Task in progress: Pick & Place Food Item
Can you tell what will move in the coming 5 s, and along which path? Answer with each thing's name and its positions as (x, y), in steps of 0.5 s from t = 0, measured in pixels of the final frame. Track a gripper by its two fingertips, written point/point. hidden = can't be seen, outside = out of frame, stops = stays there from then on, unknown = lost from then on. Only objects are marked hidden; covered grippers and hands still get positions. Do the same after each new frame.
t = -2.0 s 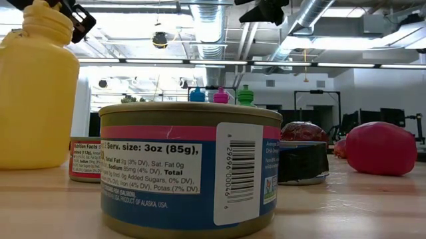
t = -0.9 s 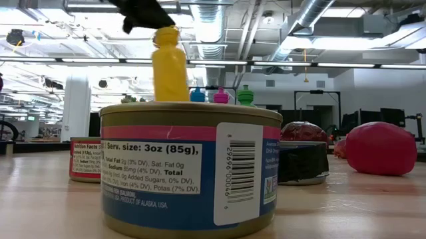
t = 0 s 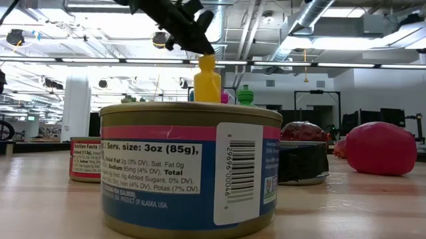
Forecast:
yellow water bottle: (207, 92) (209, 103) (210, 113) (211, 119) (208, 119) stops
robot's left gripper: (211, 53)/(213, 53) (213, 68)/(215, 67) (214, 77)/(217, 76) (215, 81)/(218, 81) (212, 75)/(223, 70) (196, 20)/(204, 7) outside outside outside outside outside
robot's right gripper: outside outside outside outside outside outside/(278, 8) (263, 5)/(264, 26) (266, 51)/(260, 69) (277, 111)/(278, 127) (273, 158)/(282, 163) (291, 160)/(291, 161)

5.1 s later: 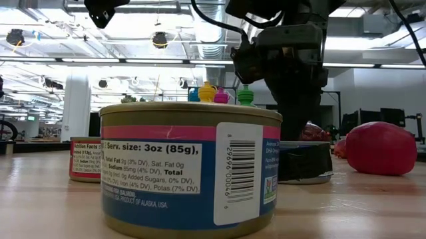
can with black tape: (297, 162) (280, 151) (272, 146) (244, 119) (224, 90) (207, 71) (192, 59) (189, 63) (162, 44) hidden hidden
robot's left gripper: outside outside (149, 32)/outside (178, 55)/(167, 20) (182, 63)/(170, 24) (187, 72)/(180, 31) (186, 68)/(182, 38) (184, 68)/(182, 52) (157, 47)/(154, 29) (2, 9)/outside outside
robot's right gripper: (291, 161)/(291, 161) (280, 139)/(280, 139) (279, 136)/(279, 136) (255, 108)/(255, 108) (238, 80)/(238, 80) (222, 61)/(222, 61) (213, 54)/(213, 54) (210, 52)/(210, 52) outside/(215, 4) outside outside

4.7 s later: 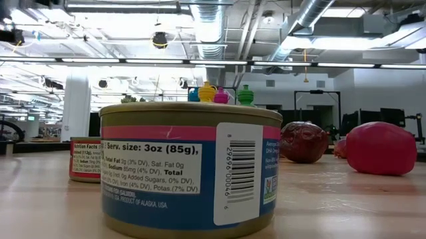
robot's left gripper: outside outside outside outside outside outside outside outside outside (90, 44)/(91, 38) (97, 103)/(97, 103)

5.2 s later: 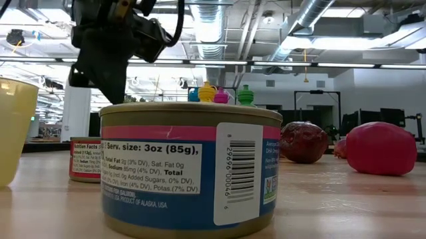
red-labelled can: (113, 160) (113, 160) (113, 160) (116, 158) (115, 155) (111, 154) (111, 154) (110, 153) (108, 153) (106, 152) (101, 151)
robot's left gripper: (120, 105)/(120, 105) (136, 109)/(143, 89) (119, 153)/(127, 145) (109, 155)/(110, 155) (112, 138)/(112, 138) (124, 121)/(124, 121) (131, 122)/(134, 118) (116, 147)/(119, 146) (109, 151)/(109, 151) (99, 145)/(99, 145) (98, 126)/(98, 126)

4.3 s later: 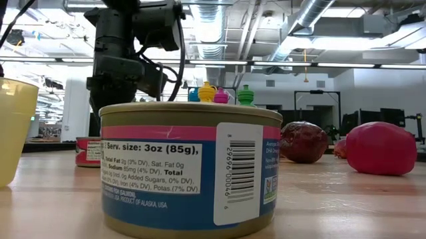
red-labelled can: (108, 152) (103, 152) (98, 151) (93, 151) (93, 151) (93, 151) (93, 151) (86, 151) (60, 151) (54, 150) (58, 150)
robot's left gripper: (104, 150)/(104, 150) (98, 129)/(98, 129) (100, 121)/(100, 121) (98, 102)/(98, 102) (103, 101)/(103, 99) (122, 109)/(114, 100) (130, 129)/(110, 124) (124, 149)/(97, 151) (106, 160)/(86, 165) (96, 126)/(94, 126) (30, 134)/(30, 134)

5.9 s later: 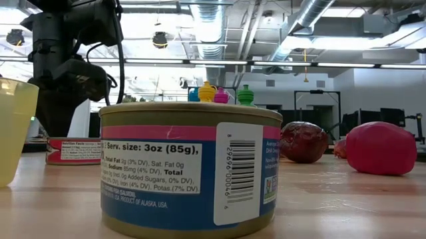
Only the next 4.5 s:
red-labelled can: (79, 151) (79, 151) (82, 151) (84, 151) (88, 151) (82, 151) (76, 146) (66, 143) (53, 148) (47, 152)
robot's left gripper: (61, 145)/(61, 145) (62, 144)/(62, 144) (67, 143)/(67, 143) (63, 153)/(63, 152) (72, 150)/(72, 150) (78, 148)/(78, 148) (79, 142)/(79, 142) (97, 115)/(97, 115) (90, 110)/(90, 110) (41, 130)/(41, 130)
robot's right gripper: outside (154, 57)/(155, 58) (123, 129)/(123, 129) (132, 155)/(132, 155) (139, 153)/(139, 153) (129, 174)/(129, 174) (123, 153)/(123, 153) (116, 143)/(116, 143) (102, 100)/(102, 100) (108, 117)/(108, 117)

